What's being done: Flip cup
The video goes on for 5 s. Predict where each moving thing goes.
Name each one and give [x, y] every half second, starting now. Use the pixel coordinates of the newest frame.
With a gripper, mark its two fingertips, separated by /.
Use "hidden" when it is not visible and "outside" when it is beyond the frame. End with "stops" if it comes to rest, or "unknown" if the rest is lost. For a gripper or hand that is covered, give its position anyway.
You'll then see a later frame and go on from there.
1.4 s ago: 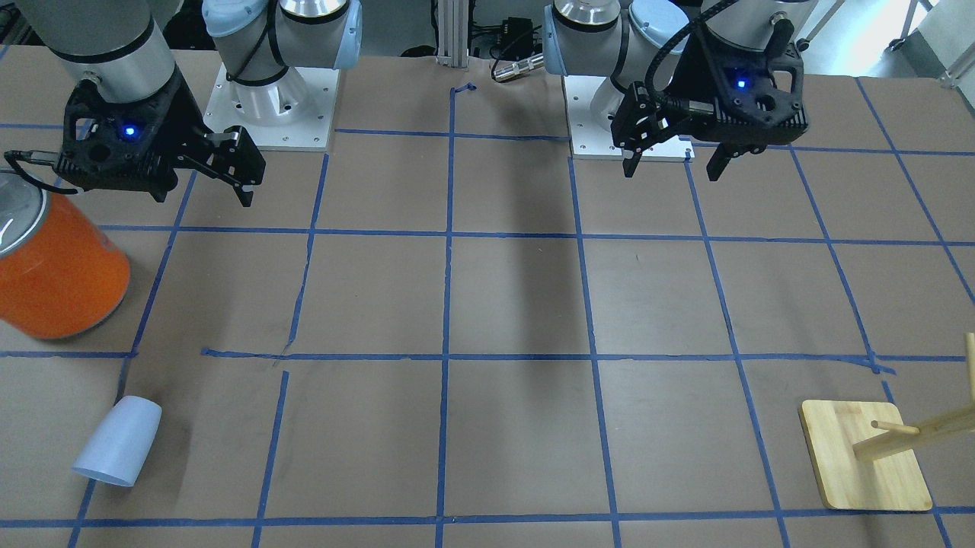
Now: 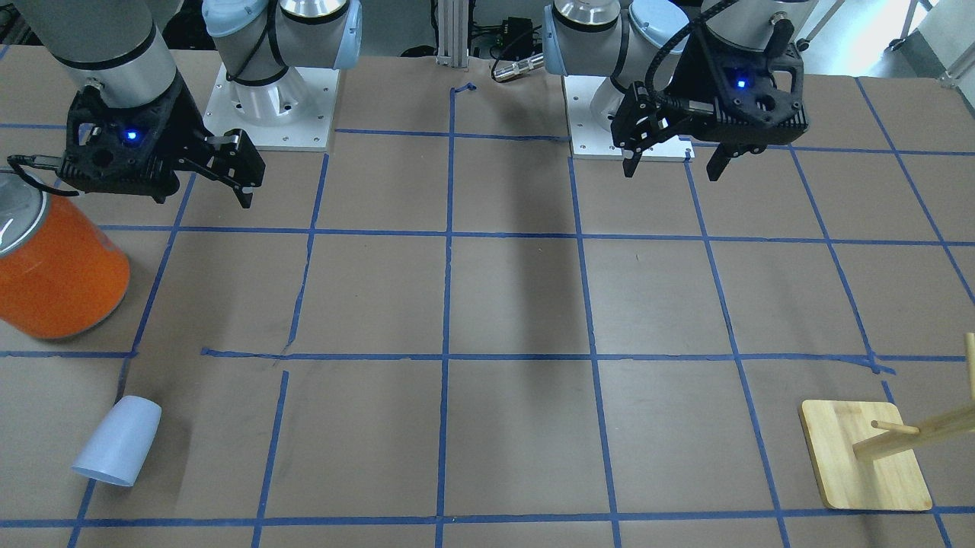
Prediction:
light blue cup: [119, 441] [119, 441] [119, 441] [119, 441] [119, 441] [119, 441] [120, 441] [121, 442] [140, 444] [214, 451] [291, 447]
robot's right gripper: [245, 204]/[168, 199] [222, 222]/[145, 215] [146, 332]/[75, 317] [151, 398]/[86, 382] [156, 426]/[94, 411] [155, 439]/[95, 424] [154, 451]/[94, 436] [159, 456]/[102, 441] [155, 456]/[105, 444] [244, 440]/[183, 455] [389, 405]/[347, 442]

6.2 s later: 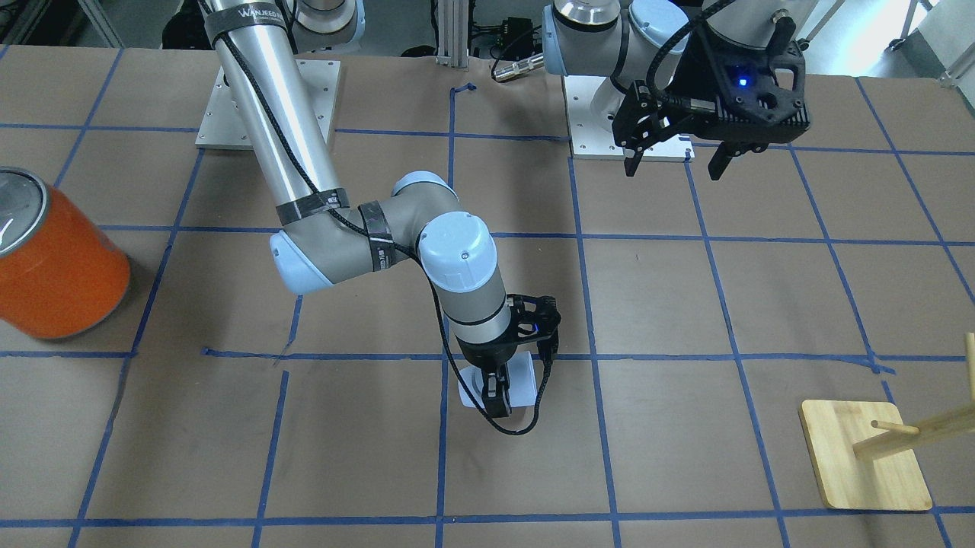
light blue cup: [498, 381] [500, 382] [505, 387] [509, 392] [509, 395] stops
robot's left gripper: [705, 173]/[628, 170] [705, 173]/[628, 170] [705, 173]/[629, 170] [706, 172]/[629, 170] [717, 179]/[640, 173] [692, 226]/[627, 210] [639, 301]/[586, 281] [600, 365]/[557, 347] [570, 387]/[533, 370] [547, 395]/[513, 379] [523, 392]/[494, 378]
robot's right gripper: [505, 364]/[505, 407] [509, 363]/[509, 406] [509, 357]/[509, 408] [509, 348]/[493, 399] [421, 320]/[358, 348] [290, 271]/[211, 277] [266, 224]/[188, 220] [235, 223]/[157, 217] [241, 221]/[164, 217] [243, 217]/[164, 213] [259, 214]/[182, 211]

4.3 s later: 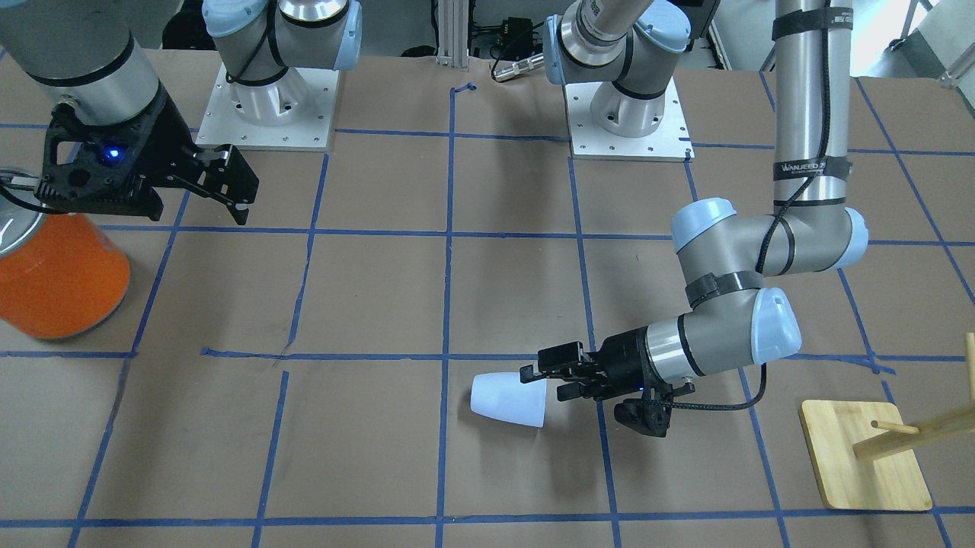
light blue cup: [509, 399] [509, 399] [517, 400] [526, 402] [535, 403] [628, 415] [690, 425] [698, 432] stops
robot's left gripper: [554, 391]/[520, 375] [534, 394]/[501, 379] [510, 389]/[492, 381] [503, 385]/[501, 384] [543, 395]/[541, 394] [632, 403]/[629, 403] [673, 416]/[669, 415] [675, 426]/[671, 426] [685, 427]/[674, 425] [725, 399]/[664, 391] [738, 297]/[665, 290]
robot's right gripper: [242, 218]/[164, 214] [252, 215]/[174, 212] [261, 214]/[184, 212] stops

